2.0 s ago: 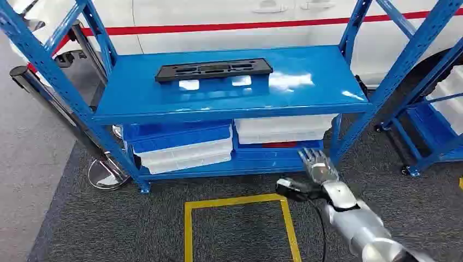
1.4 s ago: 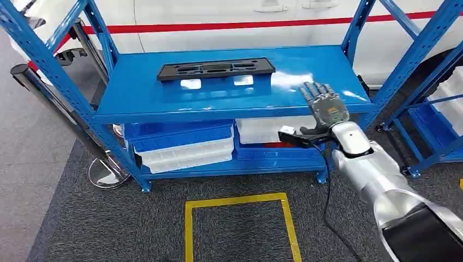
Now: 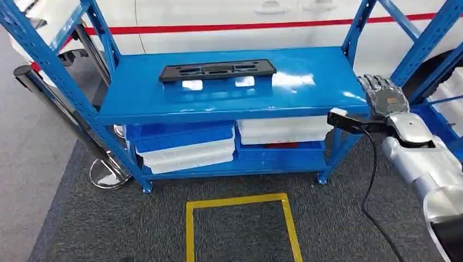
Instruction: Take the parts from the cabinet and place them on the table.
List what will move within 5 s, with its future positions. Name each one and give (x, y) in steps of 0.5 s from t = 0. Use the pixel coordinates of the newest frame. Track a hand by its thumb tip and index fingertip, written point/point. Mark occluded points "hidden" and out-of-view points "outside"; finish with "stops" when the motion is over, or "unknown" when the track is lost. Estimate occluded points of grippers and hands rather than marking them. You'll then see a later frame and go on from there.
black license plate holder: (218, 71) (197, 83) (183, 107) (187, 118) (189, 118) (188, 119) (187, 120) (186, 120) (187, 122) stops
right robot hand: (367, 103)/(359, 77) (348, 110)/(338, 86) (268, 125)/(258, 104) (235, 140)/(226, 121) (233, 143)/(224, 128) (230, 135)/(219, 119) (228, 131)/(216, 113) (225, 126)/(212, 106) (225, 130)/(211, 111) (225, 136)/(211, 119) (223, 142)/(210, 127)

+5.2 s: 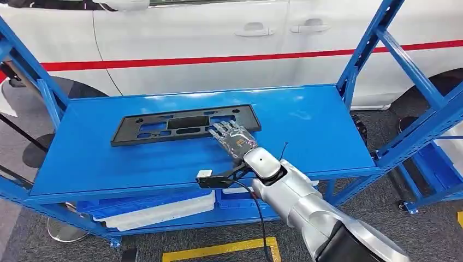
black license plate holder: (187, 124) (187, 124) (193, 130) (200, 135) (207, 140) (203, 138) (202, 138) (204, 139) (195, 154) (184, 173) (188, 172)
right robot hand: (222, 145)/(209, 130) (224, 148)/(211, 133) (225, 148)/(212, 132) (226, 148)/(214, 131) (227, 148)/(215, 130) (228, 151)/(215, 135) (229, 152)/(218, 136) (230, 152)/(220, 135) (230, 154)/(219, 137) (230, 157)/(218, 138) (231, 161)/(219, 145)

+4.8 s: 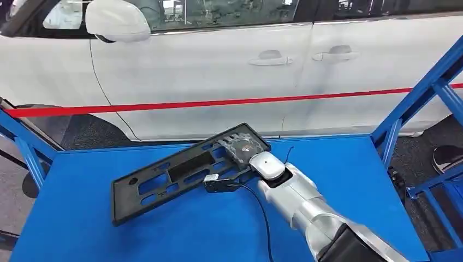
right robot hand: (231, 160)/(218, 142) (231, 162)/(221, 149) (229, 163)/(215, 145) (232, 147)/(218, 126) (235, 138)/(221, 116) (237, 135)/(223, 113) (238, 136)/(224, 115) (243, 147)/(232, 130) (246, 148)/(236, 131) (249, 146)/(238, 128) (249, 145)/(239, 128)

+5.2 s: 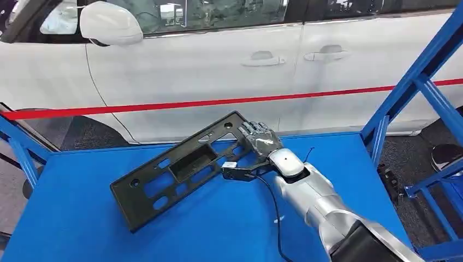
black license plate holder: (189, 169) (189, 169) (189, 169) (188, 166) (189, 159) (189, 151) (193, 140) (213, 99) (244, 47) (249, 39) (248, 37)
right robot hand: (248, 145)/(239, 128) (231, 153)/(218, 137) (227, 154)/(213, 136) (226, 155)/(212, 140) (227, 153)/(213, 140) (227, 151)/(215, 139) (229, 140)/(217, 125) (244, 96)/(233, 76) (272, 41)/(262, 18) (278, 34)/(269, 11) (280, 33)/(271, 9)

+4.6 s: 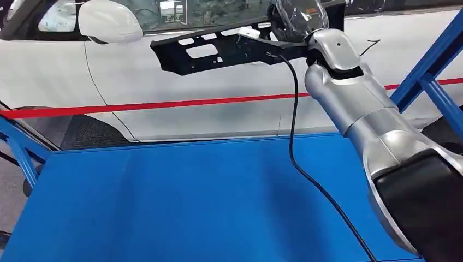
black license plate holder: (250, 38) (248, 37) (250, 48) (257, 49) (260, 50) (260, 52) (258, 53) (257, 54) stops
right robot hand: (279, 34)/(269, 11) (281, 33)/(271, 9) (279, 46)/(271, 20) (285, 47)/(277, 22) (287, 49)/(279, 25) (287, 50)/(279, 26) (285, 52)/(277, 27) (283, 53)/(275, 29) (280, 53)/(272, 30) stops

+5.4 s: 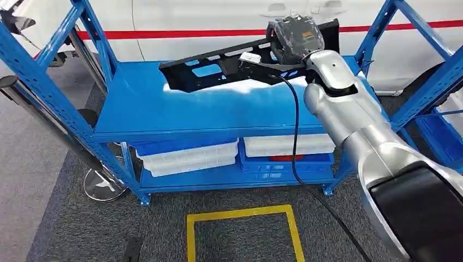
black license plate holder: (251, 57) (259, 62) (268, 98) (279, 151) (288, 180) (324, 161) (394, 99) (420, 63) (406, 92) (407, 108) (409, 103)
right robot hand: (276, 54)/(268, 32) (284, 61)/(276, 39) (295, 98)/(288, 79) (307, 156)/(302, 139) (316, 191)/(313, 174) (352, 176)/(351, 158) (399, 150)/(400, 130) outside (452, 102)/(459, 88) (452, 113)/(457, 98) (454, 106)/(459, 91)

